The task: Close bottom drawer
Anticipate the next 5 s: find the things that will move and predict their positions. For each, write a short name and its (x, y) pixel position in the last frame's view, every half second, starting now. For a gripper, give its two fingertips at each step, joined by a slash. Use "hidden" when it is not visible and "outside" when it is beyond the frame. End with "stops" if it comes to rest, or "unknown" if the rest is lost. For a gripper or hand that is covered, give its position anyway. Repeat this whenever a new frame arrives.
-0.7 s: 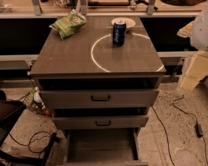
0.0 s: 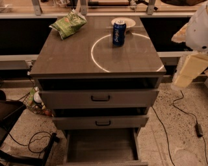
robot gripper: (172, 40)/(175, 87) (173, 71)/(175, 92) (173, 91)/(176, 102) (173, 105)/(176, 115) (173, 118)/(177, 127) (157, 139)/(161, 146) (149, 152)/(152, 158) (143, 160)/(146, 165) (141, 161)/(144, 165) outside outside

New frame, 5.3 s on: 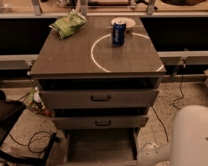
gray drawer with black handle: (102, 148) (102, 148) (102, 148) (102, 148) (102, 148) (102, 146) (102, 144) (102, 141) (102, 139) (102, 136) (101, 131)
robot gripper: outside outside outside outside outside outside (121, 162)/(123, 165) (120, 159)/(122, 163) (119, 156)/(121, 160) (116, 152)/(119, 158) (114, 146)/(117, 151)

